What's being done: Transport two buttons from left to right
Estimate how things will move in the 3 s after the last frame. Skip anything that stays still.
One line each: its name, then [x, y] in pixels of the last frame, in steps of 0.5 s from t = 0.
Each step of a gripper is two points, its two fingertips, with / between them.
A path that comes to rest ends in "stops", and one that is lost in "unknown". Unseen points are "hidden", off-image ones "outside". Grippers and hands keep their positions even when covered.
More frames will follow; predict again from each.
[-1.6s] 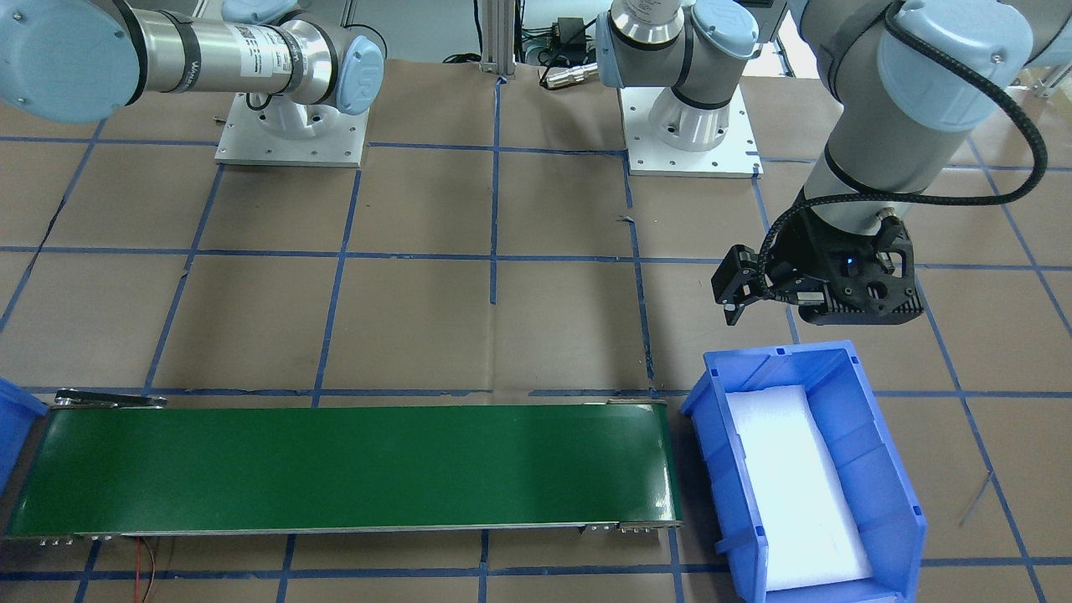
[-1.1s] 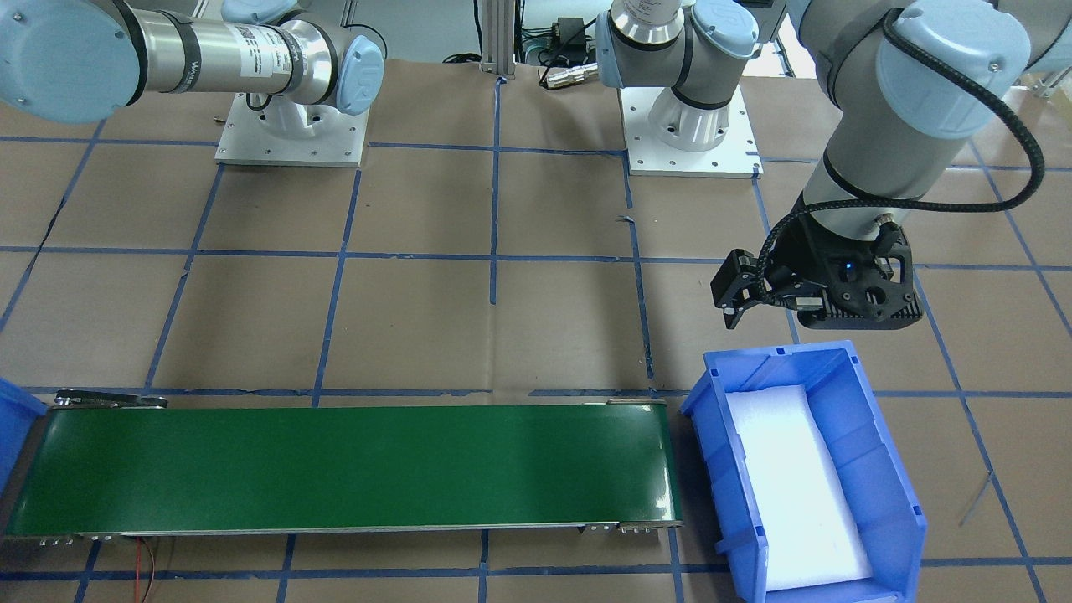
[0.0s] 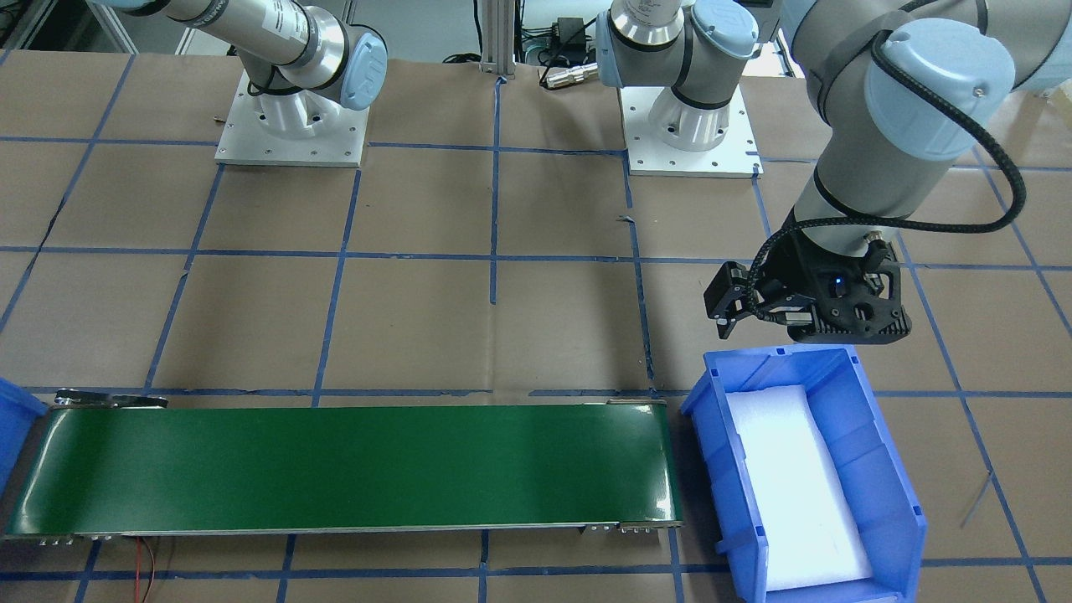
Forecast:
robot's right gripper: outside outside [161, 466]/[60, 483] [232, 317]/[132, 325] [258, 221]/[166, 227] stops

